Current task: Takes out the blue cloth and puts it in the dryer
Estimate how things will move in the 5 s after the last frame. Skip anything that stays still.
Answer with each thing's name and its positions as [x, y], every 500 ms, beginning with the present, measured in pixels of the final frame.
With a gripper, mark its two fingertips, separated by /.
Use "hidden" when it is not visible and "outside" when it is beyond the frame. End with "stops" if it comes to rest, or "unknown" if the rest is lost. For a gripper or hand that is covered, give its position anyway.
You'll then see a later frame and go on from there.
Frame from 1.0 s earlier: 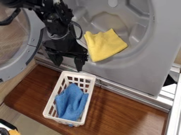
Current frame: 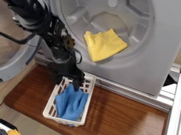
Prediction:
blue cloth: [71, 103] [71, 104] [72, 105] [72, 105] [73, 103] [77, 89] [82, 68] [90, 52] [96, 50] [100, 51] [104, 50]
black robot gripper: [58, 84]/[76, 90] [60, 96]/[77, 103] [63, 100]/[72, 105] [64, 102]/[69, 104] [65, 94]/[69, 96] [69, 76]/[74, 79] [76, 54]/[81, 56] [87, 38]/[92, 40] [95, 34]/[99, 36] [102, 36]/[106, 38] [109, 40]/[114, 42]

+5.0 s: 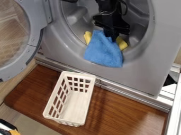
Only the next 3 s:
black robot gripper: [109, 40]/[114, 42] [109, 41]/[116, 44] [101, 43]/[118, 48] [98, 39]/[118, 45] [97, 32]/[117, 37] [83, 42]/[102, 49] [74, 48]/[93, 56]

